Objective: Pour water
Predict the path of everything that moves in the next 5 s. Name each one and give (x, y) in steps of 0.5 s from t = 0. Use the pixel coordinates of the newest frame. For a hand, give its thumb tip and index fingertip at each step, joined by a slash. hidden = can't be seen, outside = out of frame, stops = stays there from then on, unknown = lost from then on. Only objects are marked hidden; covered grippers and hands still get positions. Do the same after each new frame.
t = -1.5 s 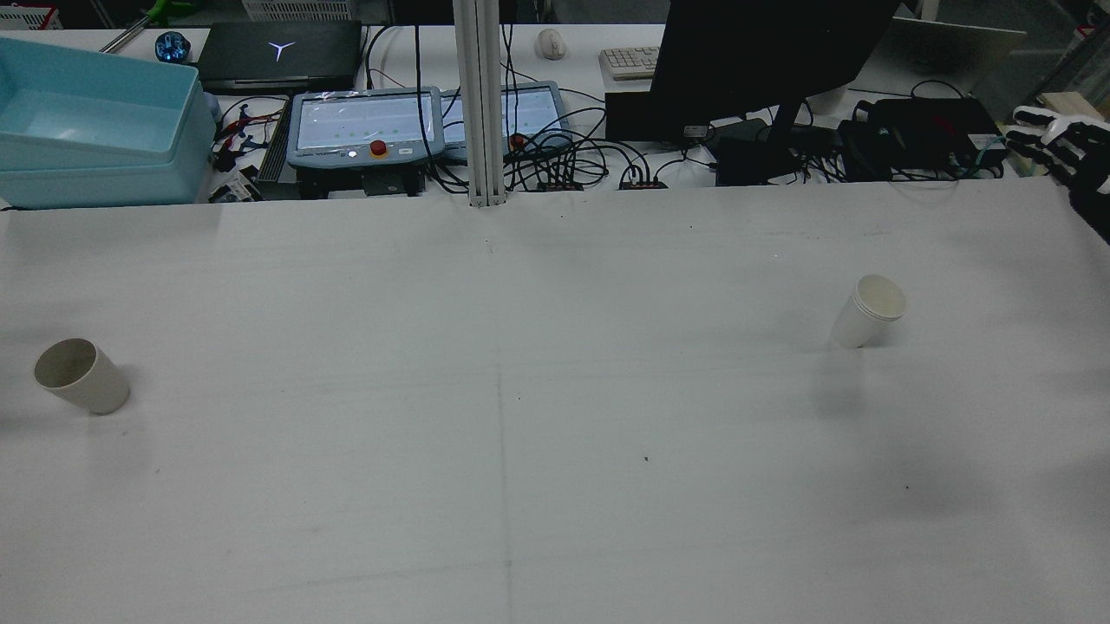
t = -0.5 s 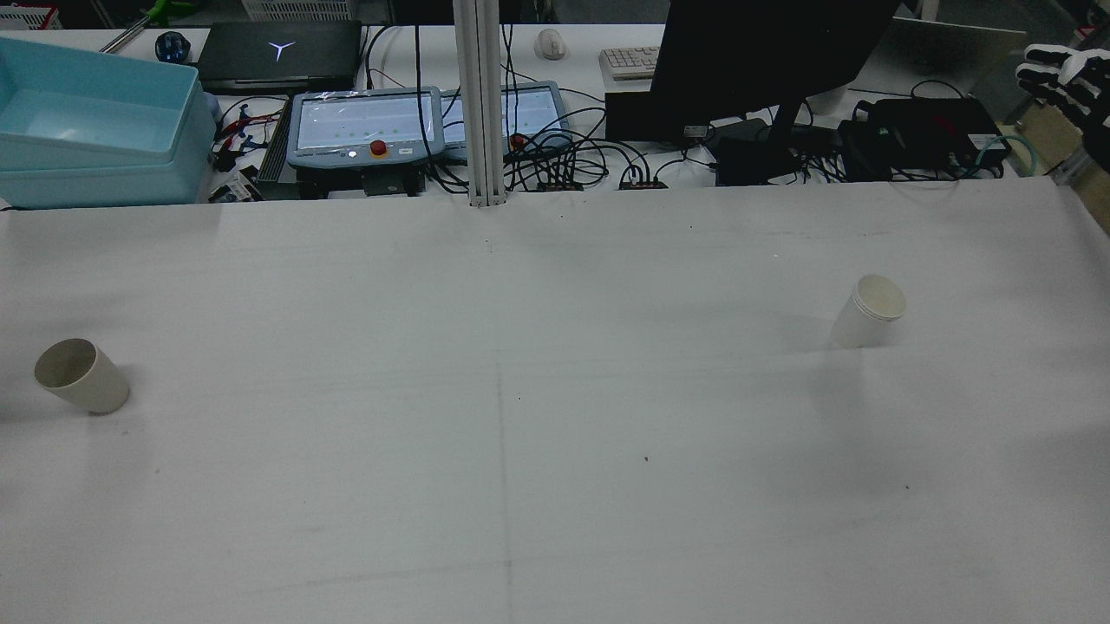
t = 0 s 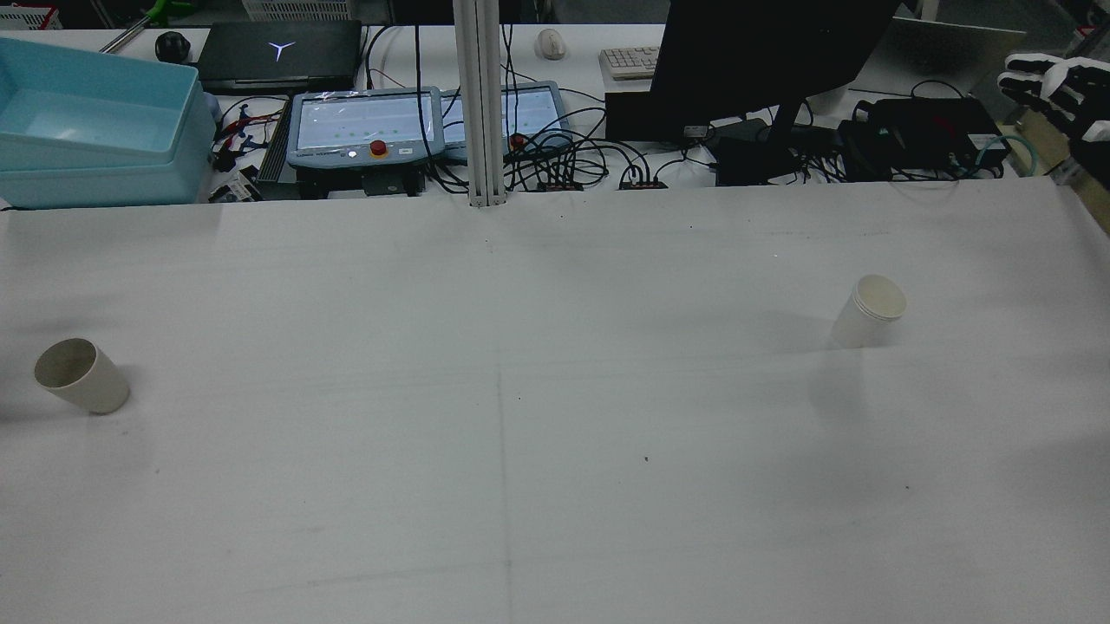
left robot hand: outside outside outside (19, 424)/(30, 286) (37, 427)/(45, 291) (56, 431)/(61, 296) (71, 435)/(71, 301) (86, 435)/(88, 303) (99, 438)/(99, 308) (111, 434)/(111, 306) (121, 434)/(121, 307)
right robot hand: (1084, 137)/(1006, 59) (1085, 145)/(1007, 67) (1085, 153)/(1007, 75) (1085, 160)/(1007, 82) (1084, 165)/(1004, 88) (1083, 170)/(1002, 95) (1082, 172)/(1001, 97) (1082, 173)/(1002, 99) stops

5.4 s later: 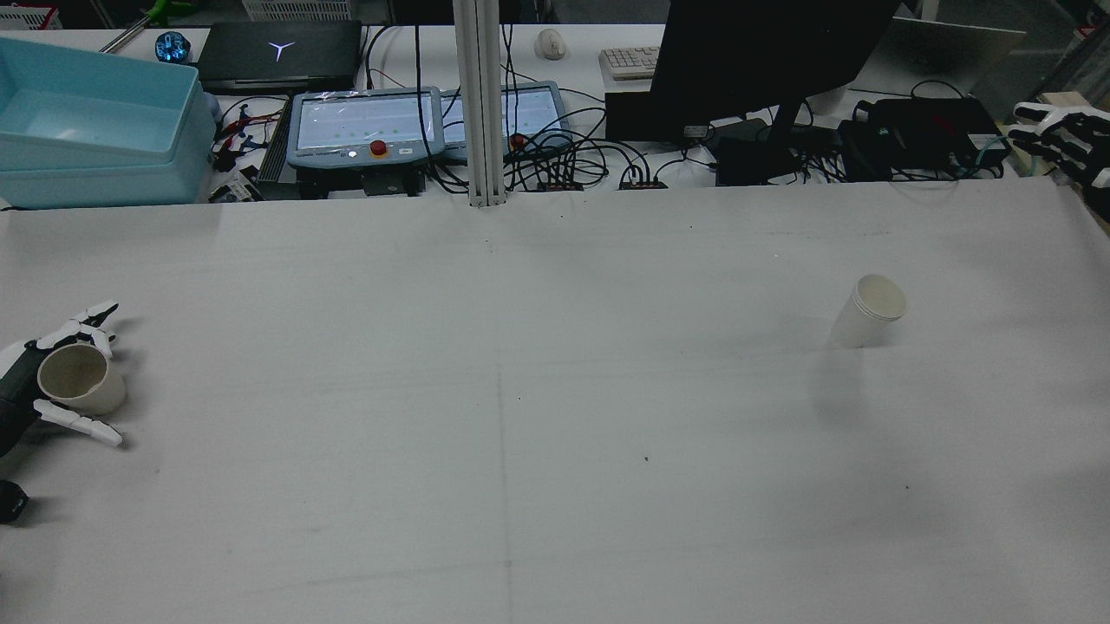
off-white paper cup: (81, 378) (78, 371) (77, 365) (88, 351) (98, 347) (107, 350) stops
left robot hand: (121, 440)/(118, 303) (128, 415)/(121, 310) (128, 394)/(123, 307) (142, 378)/(136, 295) (153, 375)/(149, 293) (161, 379)/(159, 296) stops
right robot hand: (1093, 184)/(1015, 109) (1095, 184)/(1015, 107) (1100, 181)/(1019, 105) (1108, 180)/(1058, 110) (1108, 240)/(1071, 174) (1107, 292)/(1053, 226) (1065, 290)/(1021, 221) (1026, 303)/(984, 228) (983, 312)/(944, 236) (940, 323)/(903, 246) (903, 337)/(869, 256)

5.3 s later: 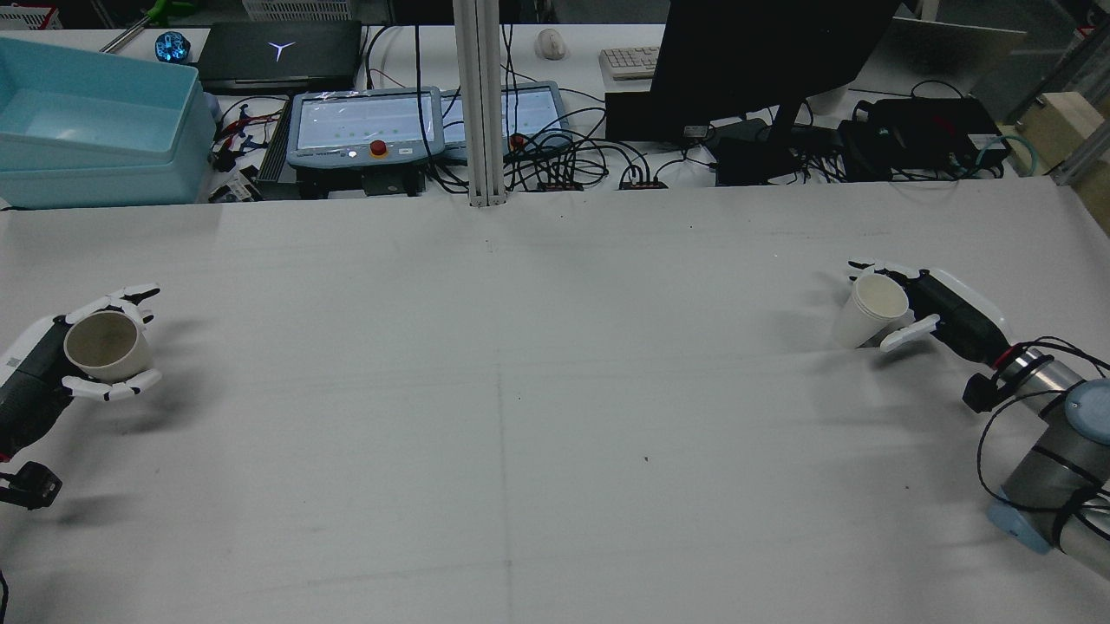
off-white paper cup: (108, 347) (106, 348) (102, 349) (107, 346) (161, 335) (273, 332) (386, 332) (471, 327) (524, 342) (536, 346) (548, 350)
white paper cup: (869, 310) (866, 309) (864, 309) (872, 304) (900, 270) (912, 219) (891, 185) (851, 188) (799, 201) (747, 224) (740, 250)
left robot hand: (161, 373)/(160, 289) (159, 374)/(159, 289) (156, 375)/(157, 289) (160, 372)/(162, 286) (210, 364)/(214, 279) (313, 364)/(319, 280) (419, 365)/(424, 283) (495, 361)/(504, 281) (541, 382)/(555, 299) (551, 386)/(565, 301) (563, 392)/(577, 306)
right robot hand: (881, 347)/(848, 262) (862, 347)/(831, 262) (848, 351)/(818, 271) (856, 352)/(827, 288) (879, 320)/(853, 264) (880, 274)/(859, 216) (849, 248)/(840, 188) (807, 250)/(805, 191) (755, 262)/(763, 204) (708, 276)/(727, 225) (719, 295)/(731, 252)

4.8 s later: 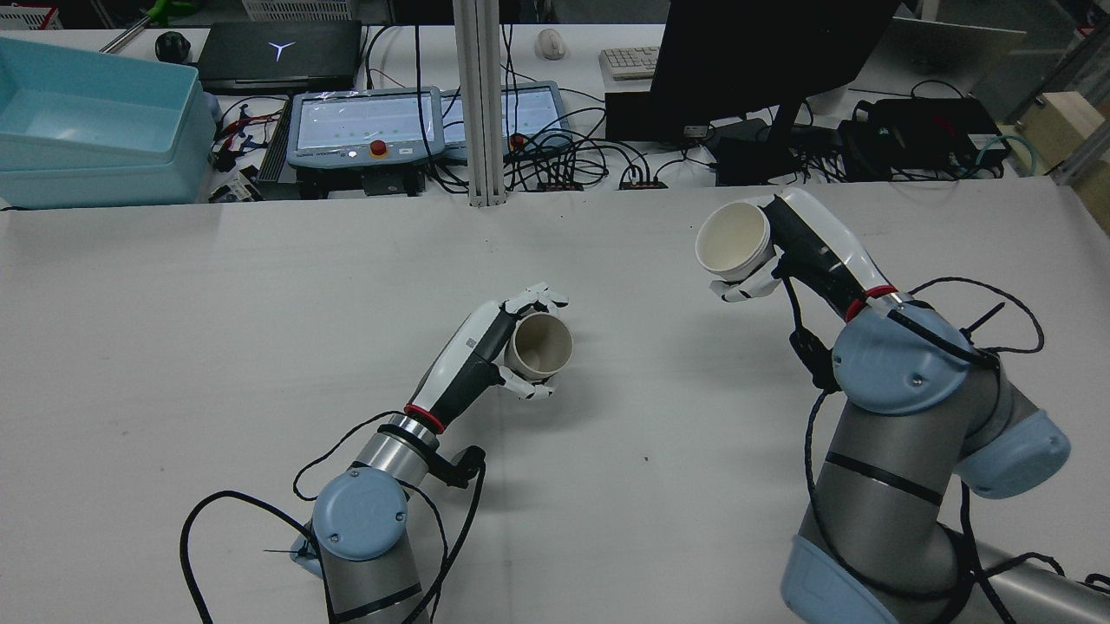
off-white paper cup: (539, 348) (566, 354) (578, 355) (582, 355) (581, 351) (575, 338) (558, 301) (545, 288) (535, 283) (526, 273) (484, 241)
white paper cup: (739, 244) (740, 262) (663, 276) (655, 313) (701, 324) (765, 314) (823, 280) (835, 271) (824, 271) (841, 271) (867, 242)
left robot hand: (555, 390)/(569, 303) (580, 397)/(594, 310) (590, 399)/(606, 312) (592, 399)/(608, 312) (592, 395)/(607, 308) (587, 383)/(603, 294) (570, 348)/(588, 254) (559, 337)/(576, 241) (547, 334)/(566, 233) (539, 324)/(561, 223) (503, 290)/(525, 195)
right robot hand: (713, 288)/(728, 248) (728, 309)/(735, 260) (656, 327)/(663, 274) (652, 361)/(659, 305) (697, 372)/(705, 316) (754, 364)/(766, 309) (799, 328)/(819, 273) (807, 313)/(829, 260) (780, 303)/(810, 259) (789, 294)/(818, 258) (810, 263)/(835, 232)

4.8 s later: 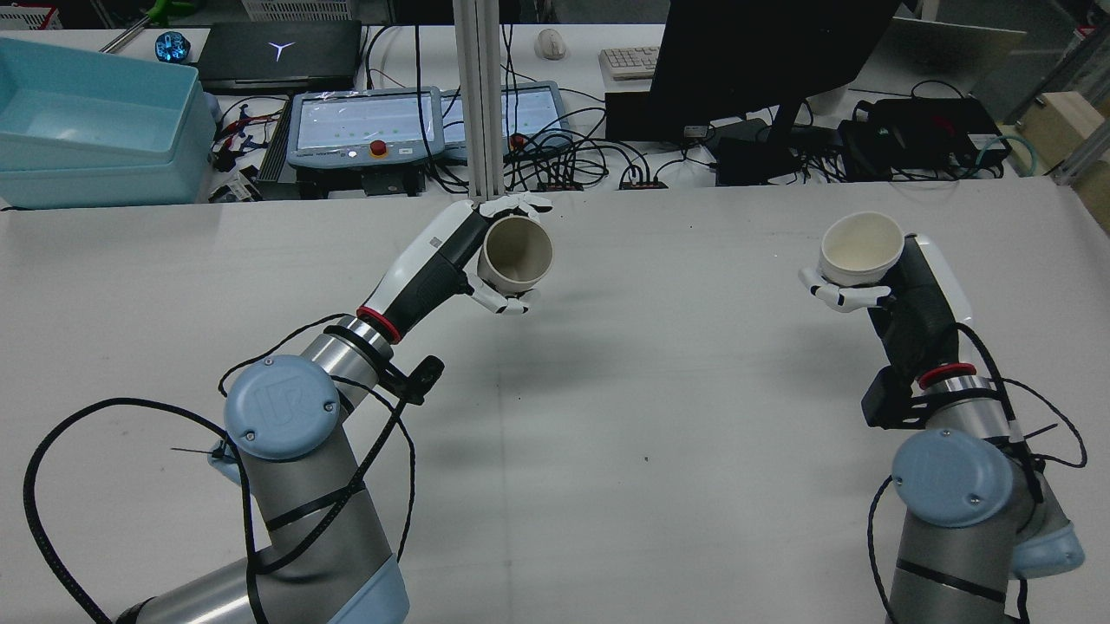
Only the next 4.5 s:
off-white paper cup: (515, 255) (418, 215) (270, 222) (122, 228) (0, 268) (0, 326) (0, 374) (0, 395) (0, 403) (0, 411)
white paper cup: (860, 253) (882, 220) (903, 229) (923, 237) (944, 254) (974, 273) (993, 287) (993, 289) stops
left robot hand: (529, 307)/(553, 206) (448, 258)/(466, 172) (308, 260)/(327, 173) (168, 262)/(189, 174) (39, 292)/(65, 202) (31, 349)/(57, 265) (30, 397)/(55, 318) (30, 419)/(53, 343) (17, 436)/(44, 344) (3, 461)/(39, 337)
right robot hand: (801, 272)/(832, 241) (828, 245)/(842, 214) (852, 251)/(861, 223) (875, 258)/(881, 233) (901, 273)/(902, 251) (930, 290)/(932, 271) (948, 303)/(953, 283) (949, 307)/(955, 283) (955, 309)/(950, 270) (972, 315)/(946, 246)

